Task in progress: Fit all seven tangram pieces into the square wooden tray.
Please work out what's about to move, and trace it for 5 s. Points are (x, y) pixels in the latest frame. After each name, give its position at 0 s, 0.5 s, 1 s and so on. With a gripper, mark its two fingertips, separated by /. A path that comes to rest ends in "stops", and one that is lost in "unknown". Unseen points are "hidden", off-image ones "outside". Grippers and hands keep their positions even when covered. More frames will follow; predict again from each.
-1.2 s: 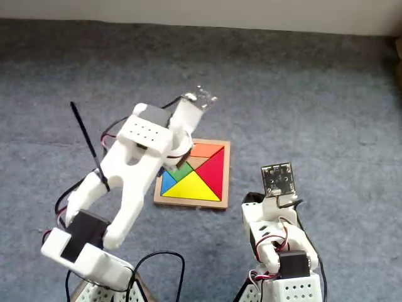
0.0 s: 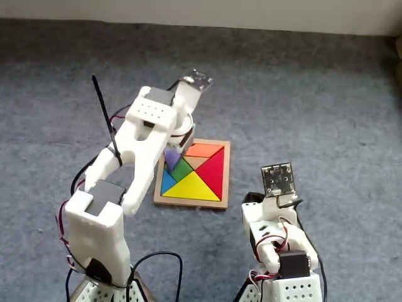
left gripper: (170, 149)/(177, 153) (170, 150)/(176, 154) (170, 151)/(175, 154) (167, 149)/(173, 153) (163, 150)/(170, 155) (167, 152)/(172, 157) (162, 154)/(167, 158) (156, 155)/(160, 158) (155, 157)/(158, 160) (152, 154)/(156, 156) (150, 150)/(154, 152)

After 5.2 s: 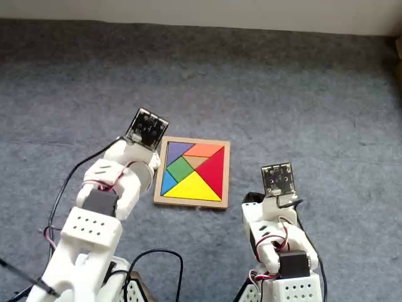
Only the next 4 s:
left gripper: (149, 149)/(153, 151) (141, 134)/(144, 134) (129, 138)/(132, 138) (118, 153)/(121, 153) (113, 199)/(117, 200) (113, 213)/(117, 213) stops
right gripper: (265, 198)/(269, 198) (265, 198)/(269, 198) (265, 198)/(269, 198) (265, 198)/(269, 198) (265, 203)/(269, 202) (264, 215)/(268, 215) (263, 221)/(268, 220) stops

